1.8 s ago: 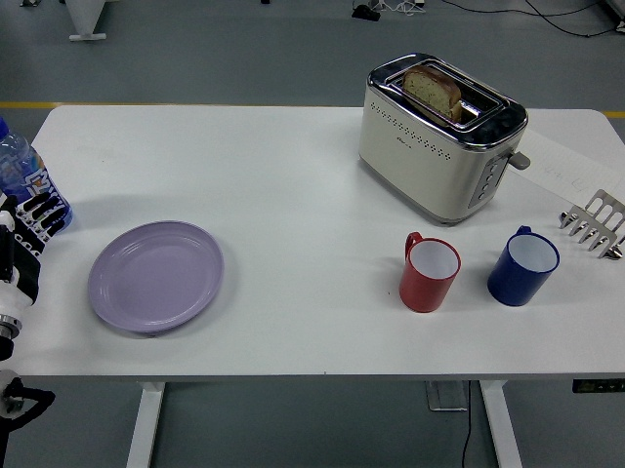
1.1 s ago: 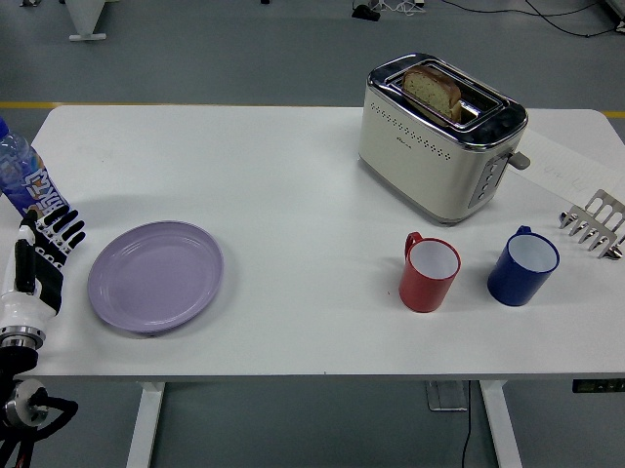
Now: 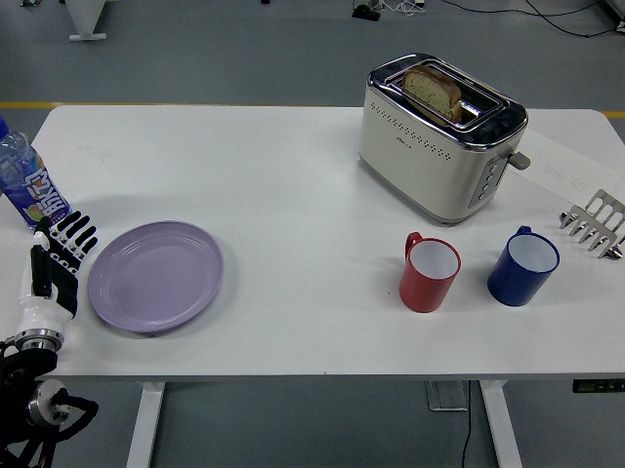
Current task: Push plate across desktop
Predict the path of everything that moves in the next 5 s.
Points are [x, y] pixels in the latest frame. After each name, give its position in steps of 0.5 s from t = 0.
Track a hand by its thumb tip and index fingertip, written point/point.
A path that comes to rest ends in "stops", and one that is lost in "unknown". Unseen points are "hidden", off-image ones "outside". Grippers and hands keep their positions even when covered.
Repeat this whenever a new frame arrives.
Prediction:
purple plate: [155, 277] [155, 277] [158, 276] [167, 275] [183, 274] [191, 273] [202, 273] [215, 275] [229, 278] [243, 283] [259, 290]
black and white robot hand: [46, 218]/[79, 214] [57, 218]/[92, 212] [61, 211]/[94, 206] [75, 215]/[107, 211] [96, 215]/[128, 212] [103, 209]/[134, 207] [118, 210]/[148, 208] [135, 210]/[165, 209] [153, 212]/[182, 212] [172, 217]/[201, 218] [189, 222]/[219, 222]

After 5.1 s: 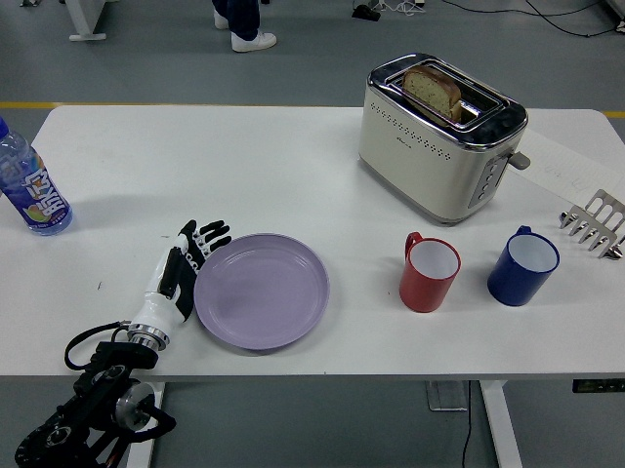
purple plate: [262, 292] [277, 298] [290, 304] [298, 307] stops
black and white robot hand: [192, 222]/[223, 222] [211, 223]/[240, 225] [226, 225]/[256, 227] [234, 223]/[264, 225] [209, 207]/[239, 209] [155, 196]/[186, 195] [72, 194]/[106, 192] [34, 193]/[69, 189] [21, 192]/[57, 188] [27, 195]/[62, 191] [34, 199]/[69, 197]

